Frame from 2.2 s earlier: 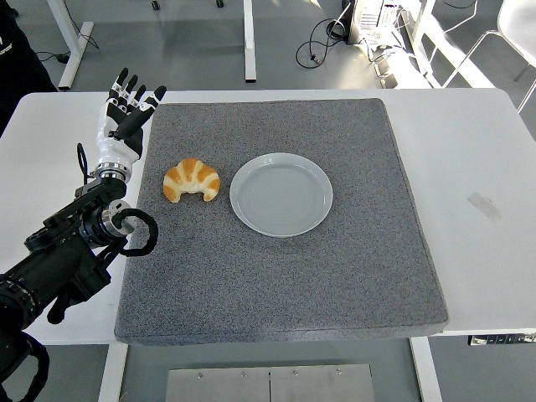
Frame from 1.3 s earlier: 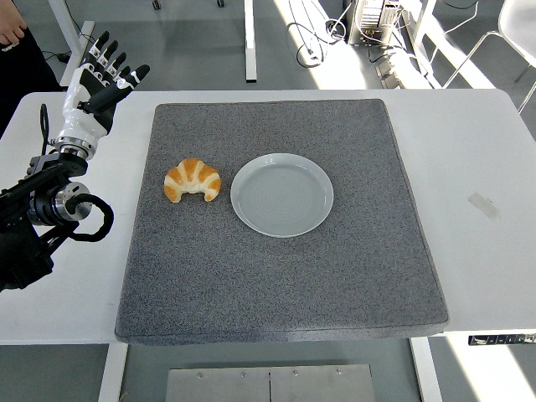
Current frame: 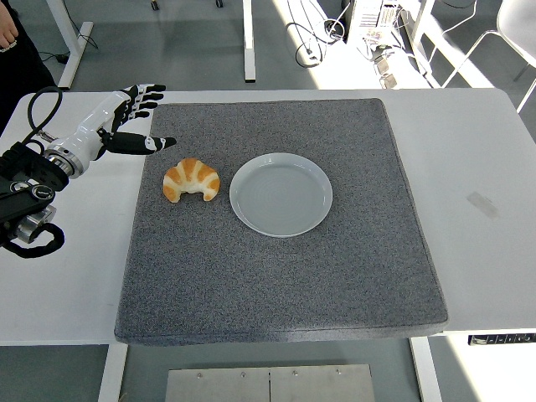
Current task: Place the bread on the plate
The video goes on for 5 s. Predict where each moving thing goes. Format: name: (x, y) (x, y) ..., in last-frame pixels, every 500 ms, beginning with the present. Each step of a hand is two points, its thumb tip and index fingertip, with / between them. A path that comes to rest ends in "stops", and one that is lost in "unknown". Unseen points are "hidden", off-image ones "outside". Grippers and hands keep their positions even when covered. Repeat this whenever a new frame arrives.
croissant: (192, 178) (192, 178) (192, 178) (192, 178) (192, 178) (192, 178) (192, 178) (192, 178) (192, 174) (183, 150) (177, 110)
black and white robot hand: (175, 141)/(165, 87) (169, 145)/(162, 89) (176, 176)/(182, 120) (161, 192)/(173, 139) (174, 183)/(186, 132) (185, 185)/(198, 135) (188, 195)/(202, 148) (186, 194)/(200, 155) (187, 185)/(200, 154) (178, 161)/(190, 130) (171, 122)/(183, 89)

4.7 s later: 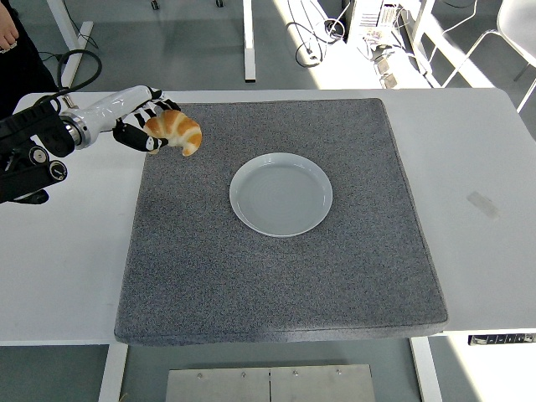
croissant: (173, 131) (180, 96) (230, 100) (268, 132) (283, 156) (282, 175) (280, 186) (280, 179) stops
black and white robot hand: (167, 142)/(180, 110) (174, 110)/(185, 75) (224, 113)/(237, 77) (261, 143)/(279, 109) (276, 166)/(295, 135) (276, 183)/(294, 154) (273, 194)/(292, 166) (273, 189)/(295, 146) (280, 169)/(295, 112) (271, 118)/(264, 54) (229, 65)/(193, 13)

